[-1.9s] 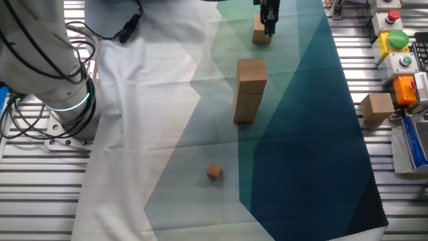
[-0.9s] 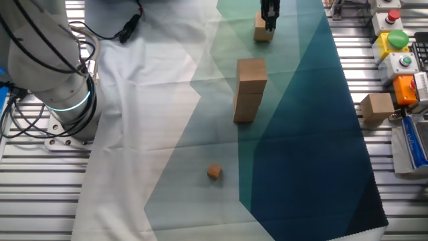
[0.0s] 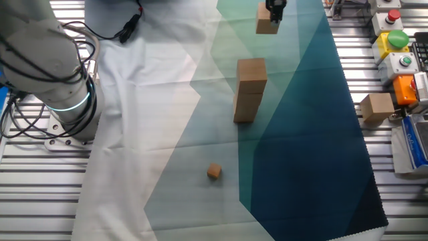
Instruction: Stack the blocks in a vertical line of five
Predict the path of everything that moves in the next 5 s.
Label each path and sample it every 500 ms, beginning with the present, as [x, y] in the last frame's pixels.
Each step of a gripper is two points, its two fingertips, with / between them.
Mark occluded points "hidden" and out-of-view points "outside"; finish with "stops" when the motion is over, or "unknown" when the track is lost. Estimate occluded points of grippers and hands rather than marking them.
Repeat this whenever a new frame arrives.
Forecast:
large wooden cube: [268, 18] [280, 15] [284, 10] [282, 11] [280, 12] [280, 11] [280, 12] [274, 24] [269, 36] [264, 48] [259, 53]
gripper: [274, 7]/[276, 24] [284, 3]/[288, 22] outside/[294, 17] outside/[292, 18] outside/[291, 19] outside/[291, 19] outside/[290, 19] [286, 5]/[293, 25] [278, 20]/[284, 43] [271, 32]/[276, 57] [266, 38]/[269, 62]

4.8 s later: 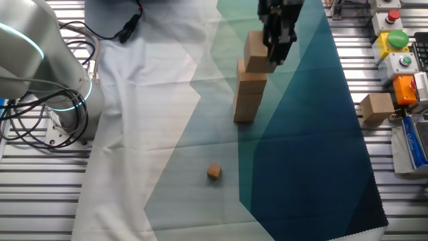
large wooden cube: [260, 52] [256, 54] [255, 57] [255, 59] stops
gripper: [268, 36]/[272, 60] [263, 39]/[266, 64] [263, 41]/[266, 66] [262, 44]/[265, 68] stops

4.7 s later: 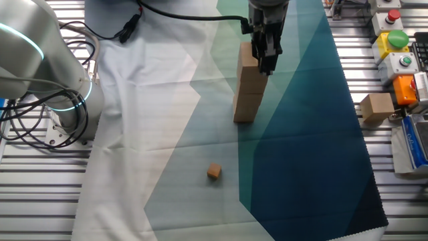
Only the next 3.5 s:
gripper: [259, 46]/[263, 70] [259, 46]/[264, 70] [258, 48]/[263, 71] [257, 44]/[264, 72] [265, 31]/[276, 70] [291, 22]/[301, 57] [314, 13]/[324, 43] [325, 20]/[330, 34]

